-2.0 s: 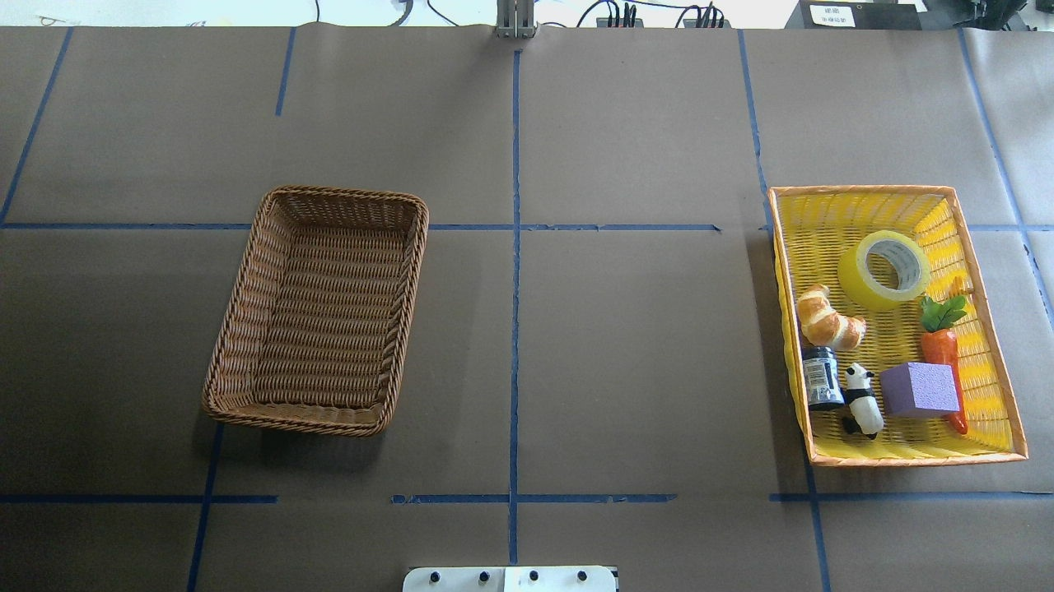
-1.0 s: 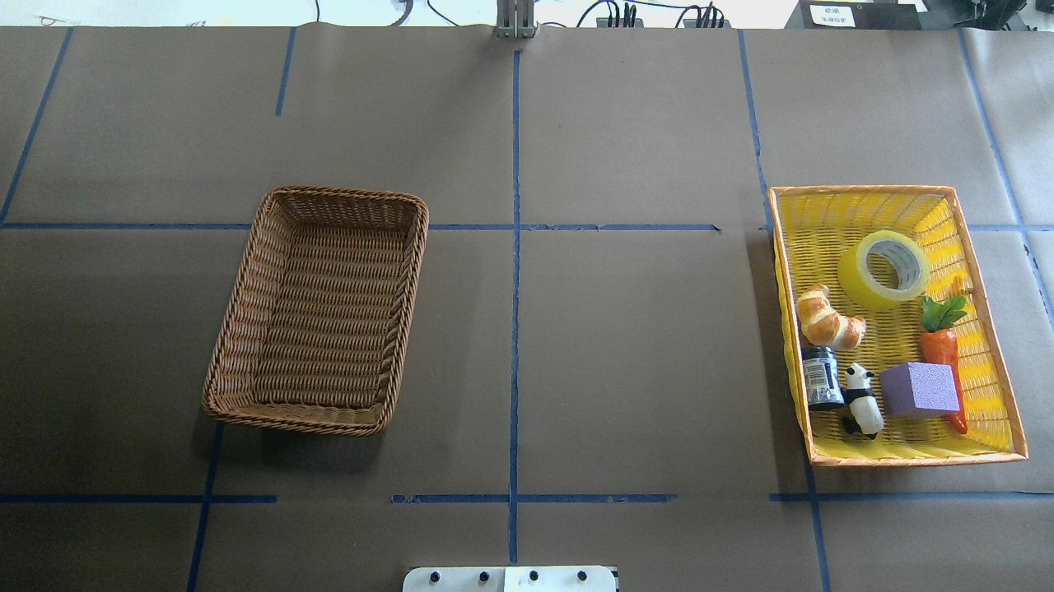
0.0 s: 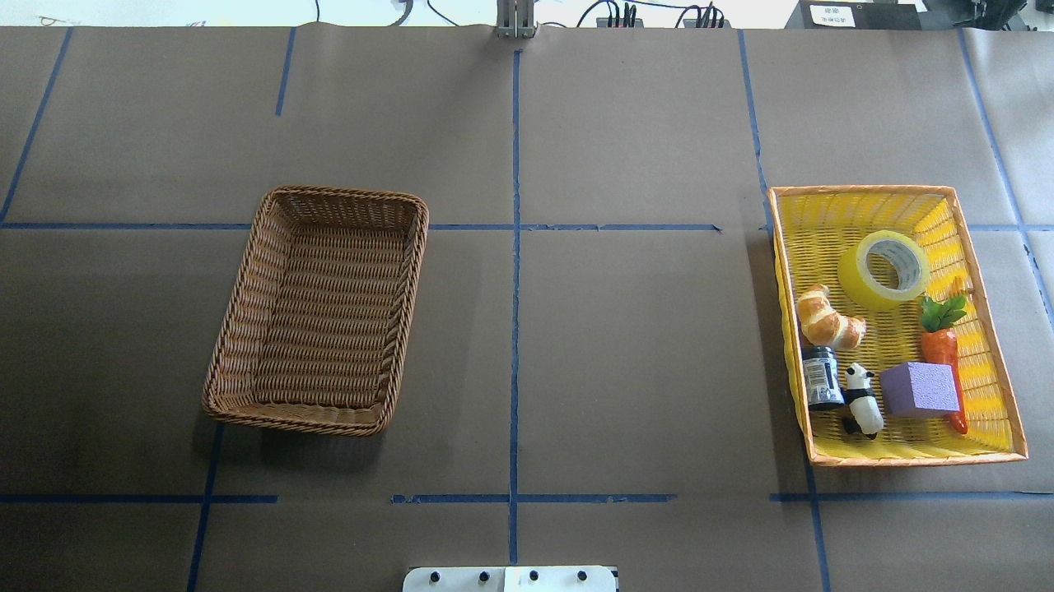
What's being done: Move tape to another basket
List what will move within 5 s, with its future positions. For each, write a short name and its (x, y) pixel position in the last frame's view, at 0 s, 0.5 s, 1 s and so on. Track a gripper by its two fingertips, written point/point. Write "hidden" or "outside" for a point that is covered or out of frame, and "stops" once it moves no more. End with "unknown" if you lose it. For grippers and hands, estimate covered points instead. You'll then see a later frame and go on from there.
yellow tape roll: (884, 270) (884, 270) (884, 270) (881, 268) (873, 265) (842, 256) (729, 222) (645, 226) (615, 223) (610, 219) (618, 233)
robot's left gripper: outside outside outside outside outside outside (71, 200)/(120, 206) (316, 228)/(370, 224) (433, 227)/(487, 209) (484, 224)/(517, 173) (520, 244)/(533, 166)
robot's right gripper: outside (990, 269)/(1045, 262) (913, 260)/(961, 256) (893, 271)/(936, 265) (888, 276)/(918, 272) (872, 257)/(882, 256) (753, 231)/(763, 235) (652, 250)/(662, 258) (619, 253)/(626, 264) (616, 248)/(620, 261) (609, 268)/(610, 282)

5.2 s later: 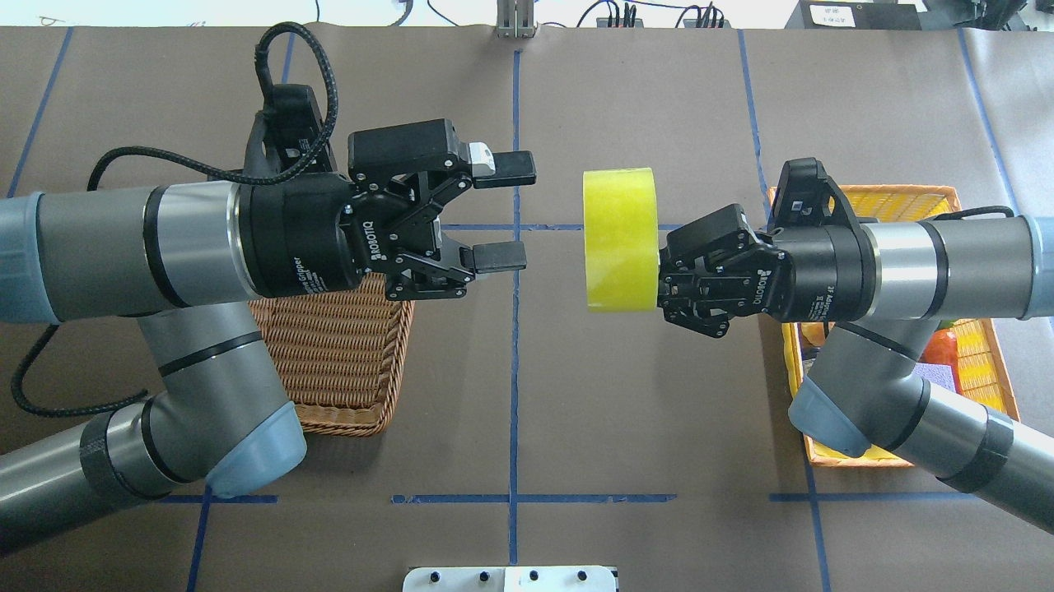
yellow tape roll: (621, 238) (620, 267) (598, 292) (585, 296) (579, 294) (574, 294) (561, 292) (482, 271) (393, 281) (325, 293) (294, 308)
robot's left gripper: (533, 254)/(541, 174) (545, 256)/(551, 174) (557, 271)/(565, 193) (571, 278)/(580, 205) (586, 284)/(595, 222) (604, 277)/(604, 277) (578, 263)/(579, 262) (507, 246)/(507, 246) (438, 267)/(438, 267) (351, 294)/(352, 294) (326, 314)/(326, 314)
robot's right gripper: (608, 280)/(609, 294) (599, 310)/(599, 324) (584, 326)/(584, 339) (570, 330)/(571, 343) (566, 328)/(566, 341) (574, 312)/(575, 357) (612, 298)/(607, 356) (692, 227)/(691, 282) (804, 171)/(819, 216) (889, 167)/(917, 202) (915, 188)/(950, 211)

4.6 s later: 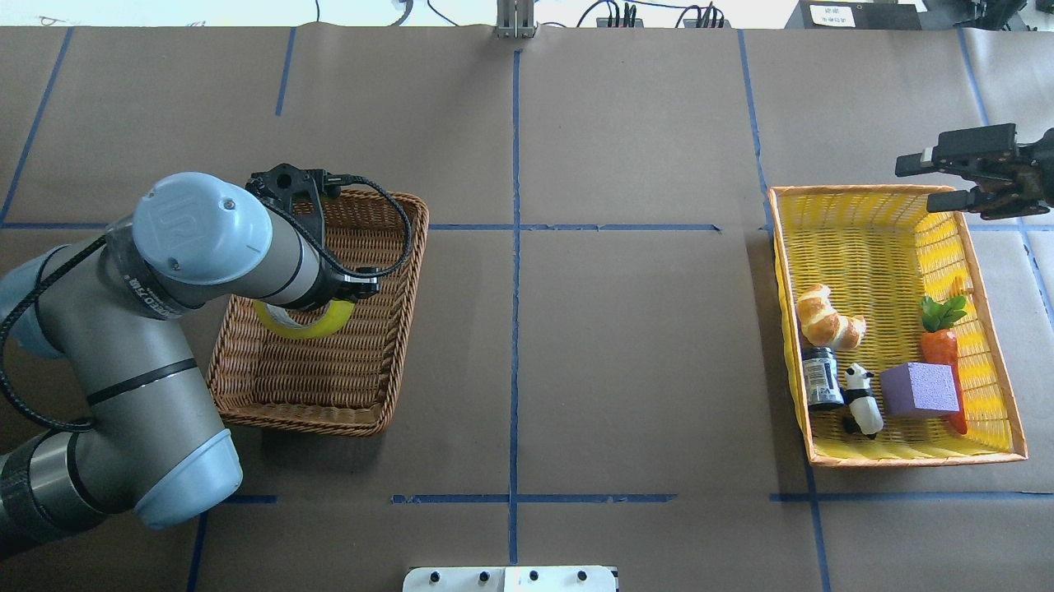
robot's left gripper: (338, 302)/(338, 302) (326, 317)/(327, 317) (339, 325)/(340, 325) (350, 321)/(351, 321) (338, 310)/(371, 310) (268, 238)/(335, 245) (74, 163)/(143, 185) outside outside outside outside
robot's right gripper: (902, 176)/(934, 206) (915, 191)/(951, 213) (913, 198)/(949, 219) (911, 199)/(948, 220) (911, 199)/(947, 220) (928, 191)/(967, 212) (1033, 190)/outside outside outside outside outside

